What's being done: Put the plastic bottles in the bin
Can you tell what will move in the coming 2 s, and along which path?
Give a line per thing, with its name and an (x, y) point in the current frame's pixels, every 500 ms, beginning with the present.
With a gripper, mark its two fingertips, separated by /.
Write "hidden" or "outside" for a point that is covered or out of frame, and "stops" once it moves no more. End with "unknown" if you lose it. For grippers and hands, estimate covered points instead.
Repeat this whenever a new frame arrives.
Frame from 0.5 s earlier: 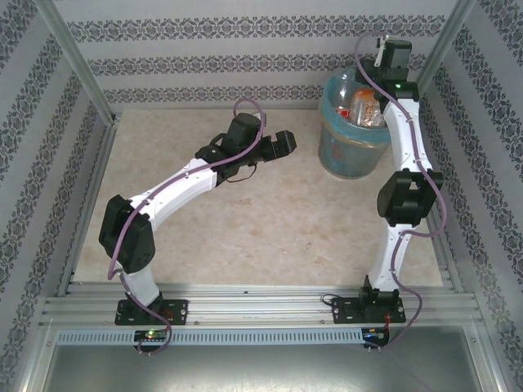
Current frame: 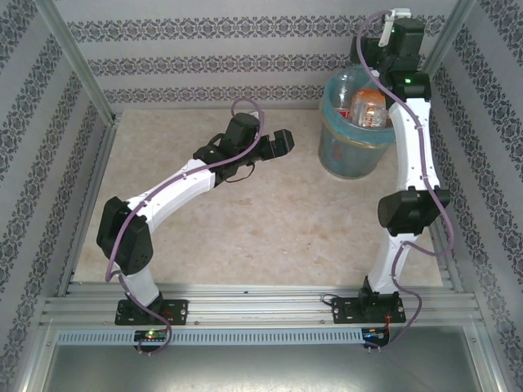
robot's left gripper: (264, 148)/(289, 141) (188, 145)/(216, 139) (147, 168)/(180, 163) (142, 178)/(173, 174) (148, 185)/(176, 183)
robot's right gripper: (363, 42)/(398, 43) (355, 86)/(392, 87) (364, 162)/(399, 166) (363, 195)/(393, 202) (344, 186)/(371, 189)

